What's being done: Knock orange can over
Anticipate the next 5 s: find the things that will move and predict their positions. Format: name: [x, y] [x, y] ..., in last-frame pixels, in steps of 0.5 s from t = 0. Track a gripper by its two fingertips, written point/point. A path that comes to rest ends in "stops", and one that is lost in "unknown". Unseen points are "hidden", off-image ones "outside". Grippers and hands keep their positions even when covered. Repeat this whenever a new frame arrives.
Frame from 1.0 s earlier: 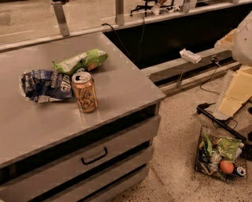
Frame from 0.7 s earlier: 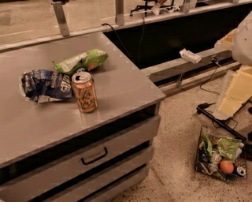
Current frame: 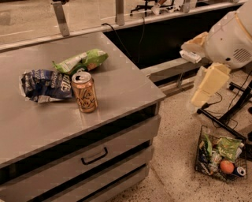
robot gripper: [182, 47]/[191, 110] [158, 46]/[165, 105] [135, 45]/[140, 101] [114, 43]/[119, 98] [99, 42]/[105, 95] [91, 49]/[97, 100] [86, 57]/[93, 105] [82, 64]/[91, 110] [80, 68]/[89, 112] [78, 75]/[84, 108] [76, 82]/[78, 103]

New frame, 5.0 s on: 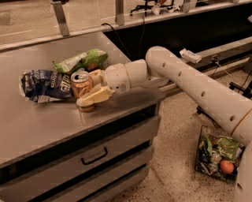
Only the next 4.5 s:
orange can: [83, 91] [85, 90] [86, 90] [90, 86] [100, 76] [106, 69] [110, 68] [114, 70] [119, 75] [120, 83]
robot gripper: [76, 82]/[78, 103] [76, 81]/[79, 102] [77, 81]/[80, 101] [81, 77]/[84, 96] [92, 67]/[95, 86] [98, 62]/[102, 80] [104, 62]/[108, 79] [109, 64]/[113, 81] [116, 70]/[119, 87] [119, 77]/[121, 95]

